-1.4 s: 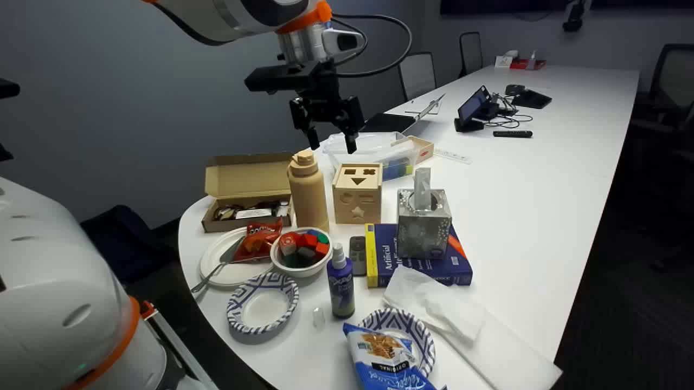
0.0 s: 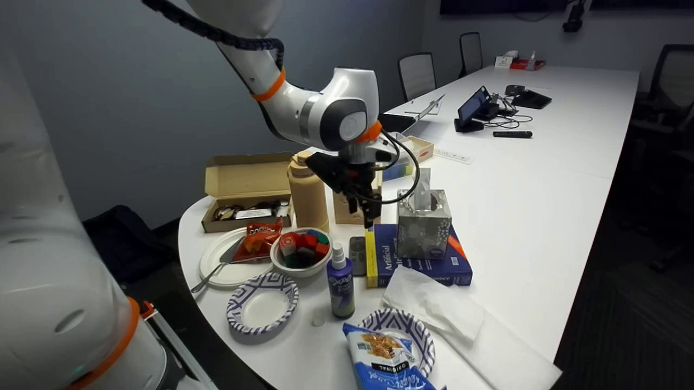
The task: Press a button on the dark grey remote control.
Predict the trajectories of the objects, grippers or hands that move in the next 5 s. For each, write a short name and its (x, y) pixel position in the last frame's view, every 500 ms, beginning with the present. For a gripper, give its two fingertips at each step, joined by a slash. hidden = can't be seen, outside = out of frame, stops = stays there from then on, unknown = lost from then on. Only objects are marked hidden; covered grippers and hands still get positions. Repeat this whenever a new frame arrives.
gripper: (368, 226)/(353, 213) (358, 230)/(355, 226) (349, 235)/(349, 234) (348, 236)/(348, 235) (351, 239)/(351, 239) (353, 245)/(353, 245) (353, 247)/(353, 247) (353, 248)/(353, 247) (355, 246)/(355, 246) (361, 235)/(361, 235) (362, 218)/(355, 213)

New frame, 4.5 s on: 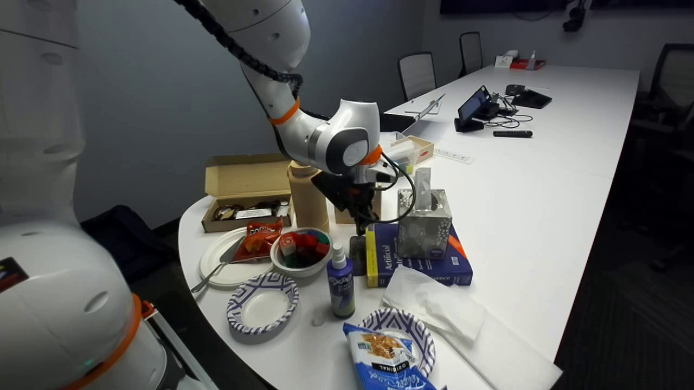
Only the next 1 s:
gripper: (361, 234)/(360, 234) (363, 216)/(355, 211) (372, 188)/(350, 177)

